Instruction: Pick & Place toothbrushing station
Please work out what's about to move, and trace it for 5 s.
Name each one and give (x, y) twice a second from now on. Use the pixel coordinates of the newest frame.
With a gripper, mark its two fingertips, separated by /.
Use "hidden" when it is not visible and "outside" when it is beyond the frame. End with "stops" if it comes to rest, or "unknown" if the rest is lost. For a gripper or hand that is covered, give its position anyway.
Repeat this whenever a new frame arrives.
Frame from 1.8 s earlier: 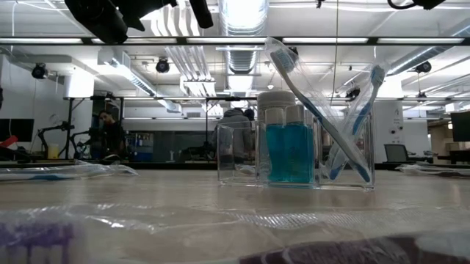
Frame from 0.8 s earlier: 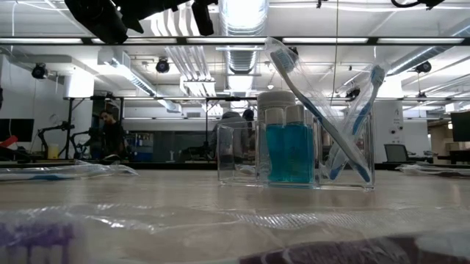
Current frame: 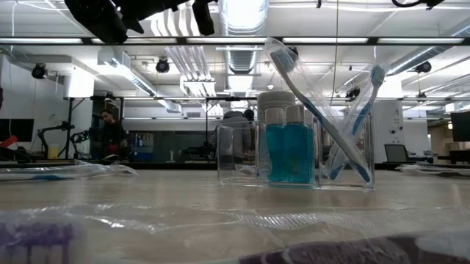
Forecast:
wrapped blue toothbrush: hidden hidden hidden (283, 3) (310, 4) (336, 11) (336, 25) (336, 39) (349, 75) (357, 105) (358, 113)
robot's left gripper: outside outside outside (256, 21)/(257, 6) (253, 36)/(255, 23) (241, 36)/(244, 25) (223, 54)/(229, 48) stops
robot's right gripper: outside outside outside outside outside outside outside outside (318, 27)/(318, 28) (330, 70)/(330, 70) (336, 81)/(336, 81)

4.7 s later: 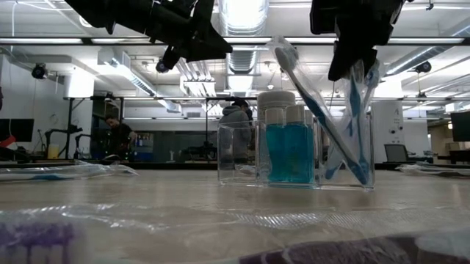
robot's right gripper: (334, 79)/(334, 79) (334, 73)/(334, 73) (342, 69)/(342, 70) (338, 66)/(338, 67) (337, 66)/(337, 66) (330, 74)/(331, 78) (324, 56)/(328, 73) (316, 38)/(322, 54) (320, 12)/(325, 26) outside/(332, 1) outside/(346, 6)

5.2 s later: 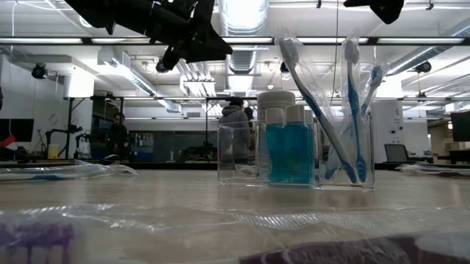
robot's left gripper: (223, 57)/(229, 51) (222, 58)/(228, 52) (222, 51)/(228, 43) (215, 32)/(220, 24) (212, 29)/(217, 21) (212, 31)/(217, 23) (211, 34)/(216, 26) (211, 35)/(216, 27) (211, 37)/(215, 30) (211, 38)/(215, 30) (196, 86)/(201, 82)
robot's right gripper: outside/(345, 4) outside (313, 14)/(315, 23) (299, 41)/(300, 49) (280, 75)/(282, 81) (254, 108)/(258, 112) (260, 139)/(264, 142) (260, 156)/(263, 159) (258, 151)/(261, 154) (249, 129)/(251, 133) (259, 132)/(261, 135)

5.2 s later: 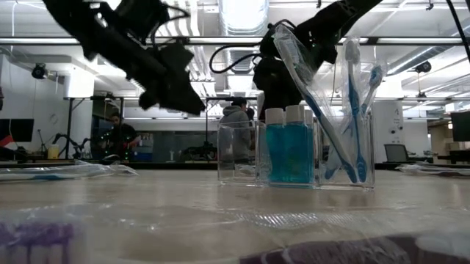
robot's left gripper: (197, 110)/(202, 106) (208, 150)/(216, 143) (230, 169)/(238, 163) (242, 156)/(249, 149) (236, 152)/(244, 146) (224, 169)/(233, 162) (233, 159)/(241, 151) (231, 161)/(239, 153) (258, 169)/(265, 161) (269, 164)/(277, 155) (267, 146)/(274, 137)
robot's right gripper: (258, 124)/(260, 127) (255, 119)/(257, 122) (254, 118)/(257, 122) (255, 119)/(257, 122) (255, 119)/(257, 122) (255, 115)/(257, 118) (264, 65)/(265, 69) (266, 59)/(267, 62) (265, 63)/(267, 66) (266, 64)/(268, 67) (278, 76)/(279, 79)

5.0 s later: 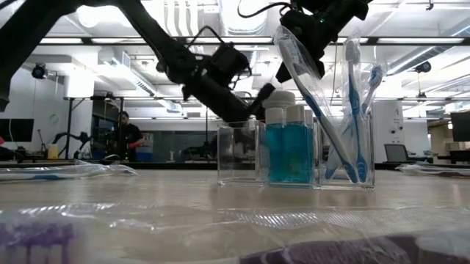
robot's left gripper: (267, 146)/(274, 137) (235, 93)/(243, 88) (240, 66)/(247, 60) (237, 73)/(244, 68) (233, 77)/(240, 73) (233, 77)/(240, 73) (234, 75)/(241, 70) (243, 67)/(248, 60) (226, 36)/(230, 29) (211, 39)/(216, 33) (212, 40)/(217, 35)
robot's right gripper: (278, 76)/(279, 79) (283, 82)/(285, 85) (291, 124)/(294, 126) (289, 148)/(292, 150) (288, 144)/(291, 147) (283, 129)/(285, 131) (281, 118)/(284, 121) (282, 120)/(284, 123) (282, 121)/(285, 124) (282, 122)/(285, 124) (285, 132)/(288, 134)

